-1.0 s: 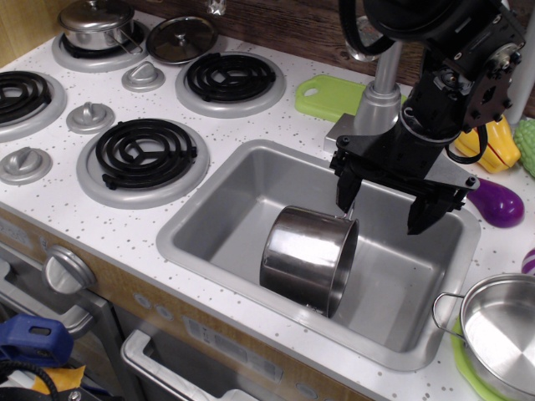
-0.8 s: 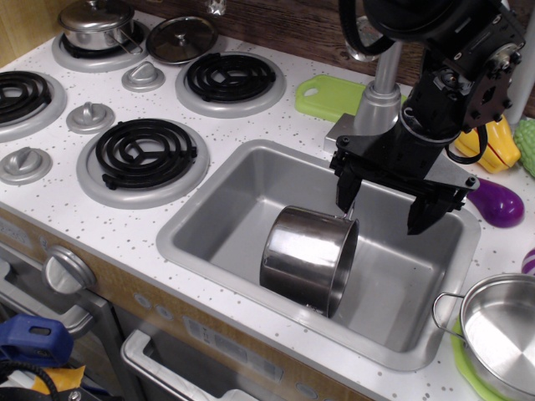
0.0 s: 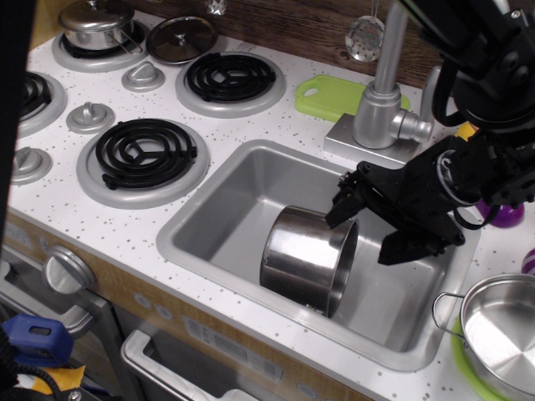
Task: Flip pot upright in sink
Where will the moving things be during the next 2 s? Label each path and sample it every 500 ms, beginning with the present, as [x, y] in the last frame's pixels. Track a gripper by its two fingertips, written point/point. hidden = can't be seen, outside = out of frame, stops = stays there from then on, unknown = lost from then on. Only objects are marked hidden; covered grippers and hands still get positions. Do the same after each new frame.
tall steel pot: [309, 261] [308, 261] [306, 261] [324, 256] [334, 256]
black robot gripper: [329, 224]/[381, 261] [304, 229]/[357, 266] [282, 230]/[338, 266] [284, 236]/[313, 252] [281, 243]/[294, 247]

